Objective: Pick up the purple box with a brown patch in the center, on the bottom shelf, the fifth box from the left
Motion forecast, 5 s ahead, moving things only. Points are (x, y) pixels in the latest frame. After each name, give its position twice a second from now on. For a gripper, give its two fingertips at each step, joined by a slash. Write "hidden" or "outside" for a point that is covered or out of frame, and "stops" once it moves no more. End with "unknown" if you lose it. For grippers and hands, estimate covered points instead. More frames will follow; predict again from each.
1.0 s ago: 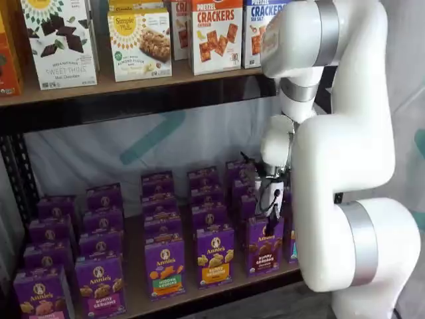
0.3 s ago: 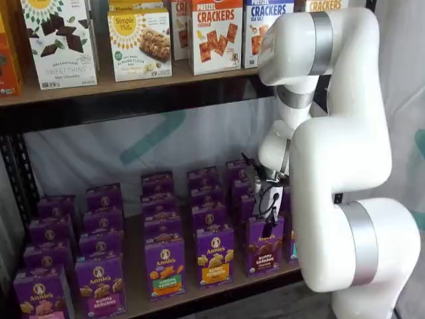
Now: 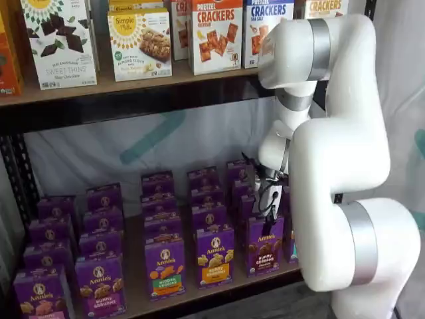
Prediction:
purple chocolate Bunny Grahams box: (264, 246) (264, 246) (264, 246) (264, 246) (264, 246) (265, 246) (266, 247) (266, 248) (268, 251) (270, 251) (273, 252)
white gripper with black fingers: (265, 236)/(260, 222) (266, 235)/(260, 222) (268, 240)/(260, 227) (268, 245)/(260, 231) (266, 244)/(261, 232) (265, 242)/(262, 235) (264, 242)/(262, 236) (264, 243)/(262, 237) (264, 245)/(262, 238) (268, 244)/(266, 238) (272, 244)/(269, 237)

